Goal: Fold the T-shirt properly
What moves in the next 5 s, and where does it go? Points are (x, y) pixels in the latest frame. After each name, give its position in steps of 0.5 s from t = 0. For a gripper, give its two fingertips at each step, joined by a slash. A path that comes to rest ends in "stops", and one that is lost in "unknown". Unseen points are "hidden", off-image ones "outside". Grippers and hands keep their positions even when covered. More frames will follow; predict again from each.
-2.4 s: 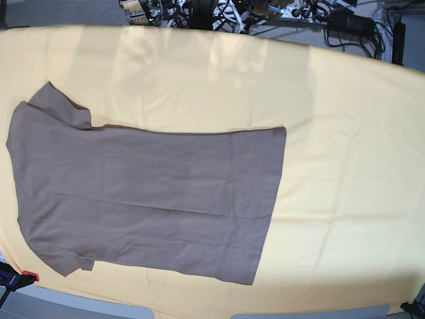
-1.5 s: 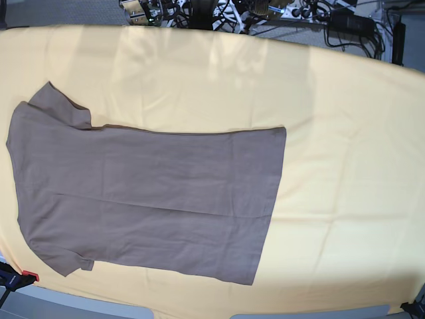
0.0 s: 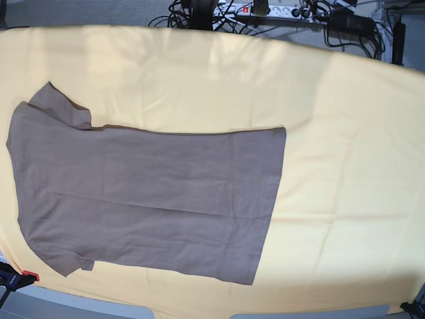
grey-brown T-shirt: (142, 193) (142, 193) (142, 193) (142, 193) (142, 193) (142, 193) (142, 193) (140, 195) (148, 186) (153, 153) (157, 135)
robot's left gripper: outside (285, 3)/(285, 3) (304, 52)/(304, 52) (308, 97)/(308, 97) (293, 138)/(289, 114) (264, 164)/(262, 141) (261, 164)/(259, 141) (270, 165)/(270, 163) (279, 141)/(279, 139) (286, 86)/(286, 84) (295, 60)/(295, 58)
robot's right gripper: outside outside (46, 24)/(46, 24) (61, 82)/(60, 82) (77, 81)/(58, 95) (74, 75)/(56, 88) (61, 92)/(45, 103) (50, 107)/(49, 108) (57, 95)/(56, 96) (60, 50)/(59, 51) (48, 28)/(47, 29)

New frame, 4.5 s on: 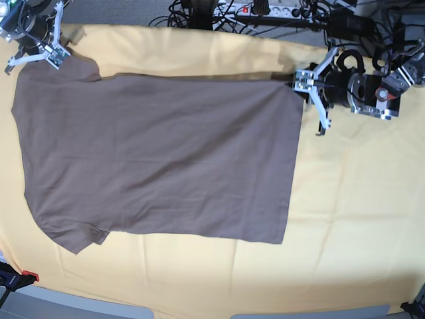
grey-brown T-shirt: (153, 153) (157, 135) (158, 135) (158, 145) (158, 152) (158, 154) stops
robot's left gripper: (286, 86)/(286, 84) (295, 60)/(295, 58) (279, 85)/(279, 83) (283, 125)/(283, 123) (280, 153)/(279, 151) (281, 161)/(281, 159) (297, 179)/(296, 159) (297, 139)/(300, 117) (297, 137)/(299, 116) (292, 137)/(295, 116) (292, 113)/(295, 92)
robot's right gripper: (60, 50)/(59, 51) (48, 28)/(47, 29) (55, 87)/(54, 88) (53, 115)/(52, 116) (47, 130)/(45, 131) (44, 138)/(43, 139) (57, 129)/(39, 147) (54, 82)/(38, 101) (42, 79)/(27, 98) (27, 105)/(25, 107) (28, 102)/(26, 104)

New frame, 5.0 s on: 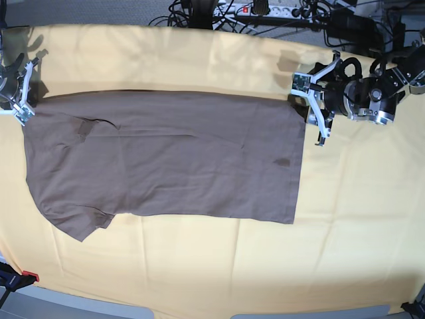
grey-brown T-shirt: (159, 156) (159, 156) (158, 156) (159, 152) (161, 133) (160, 120) (161, 115) (160, 111) (162, 108) stops
robot's left gripper: (292, 113)/(295, 92) (282, 128)/(285, 105) (284, 132)/(284, 130) (291, 128)/(291, 126) (298, 116)/(298, 114) (300, 87)/(300, 85) (301, 81)/(301, 79) (301, 81)/(301, 79) (308, 88)/(309, 66) (323, 108)/(326, 84) (322, 163)/(315, 143)
robot's right gripper: (28, 102)/(26, 104) (34, 98)/(22, 109) (34, 98)/(22, 109) (32, 94)/(30, 95) (31, 62)/(29, 63) (31, 49)/(30, 51) (31, 44)/(29, 45) (30, 35)/(29, 36) (33, 30)/(25, 41) (25, 62)/(13, 80) (15, 77)/(0, 94)

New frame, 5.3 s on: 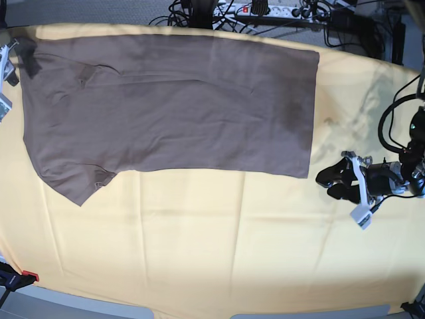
grey-brown T-shirt: (163, 107) (163, 107) (164, 108) (164, 109) (164, 110) (164, 110) (164, 110) (164, 110) (165, 126) (166, 139) (166, 137)
robot's left gripper: (329, 194)/(319, 183) (300, 167)/(292, 164) (288, 168)/(288, 168) (285, 176)/(284, 176) (282, 174)/(282, 174) (282, 174)/(282, 174) (279, 175)/(279, 174) (279, 175)/(279, 174) (282, 197)/(282, 196) (278, 211)/(277, 211) (269, 193)/(269, 193)
robot's right gripper: (16, 80)/(1, 96) (19, 85)/(4, 101) (28, 111)/(11, 124) (25, 168)/(9, 168) (40, 184)/(29, 178) (49, 181)/(39, 175) (48, 181)/(36, 174) (51, 176)/(45, 173) (37, 194)/(36, 194) (51, 194)/(49, 194) (42, 181)/(40, 181)

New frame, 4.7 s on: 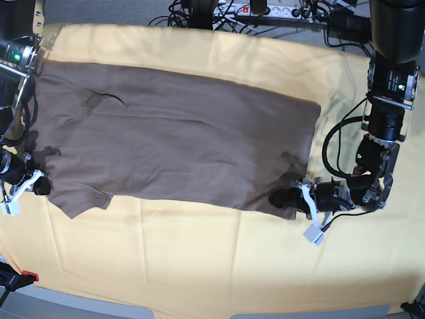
grey-brown T-shirt: (167, 140) (165, 136) (165, 127) (163, 120) (161, 114) (159, 113) (157, 112) (157, 112) (158, 112) (159, 110) (160, 109)
robot's left gripper: (275, 204)/(274, 203) (271, 189)/(270, 188) (289, 181)/(289, 181) (281, 167)/(280, 167) (298, 149)/(297, 149) (296, 126)/(294, 124) (296, 133)/(289, 121) stops
robot's right gripper: (47, 195)/(45, 195) (39, 176)/(37, 176) (36, 171)/(34, 171) (37, 164)/(35, 164) (32, 163)/(30, 163) (38, 159)/(25, 160) (51, 173)/(33, 174) (68, 170)/(52, 171) (61, 172)/(60, 172) (73, 138)/(72, 139) (69, 98)/(68, 100)

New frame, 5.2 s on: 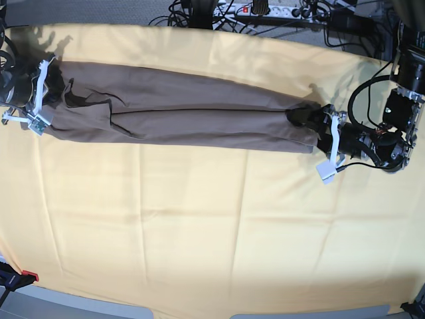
robot's left gripper: (296, 132)/(289, 121) (296, 132)/(289, 121) (323, 148)/(315, 136) (376, 203)/(367, 194) (356, 155)/(348, 151) (308, 137)/(301, 135) (310, 138)/(303, 136) (329, 133)/(322, 132) (315, 129)/(308, 127) (314, 129)/(307, 127) (308, 129)/(299, 125)
robot's right gripper: (62, 96)/(61, 97) (48, 91)/(47, 92) (39, 74)/(24, 92) (69, 108)/(68, 109) (72, 100)/(72, 101) stops

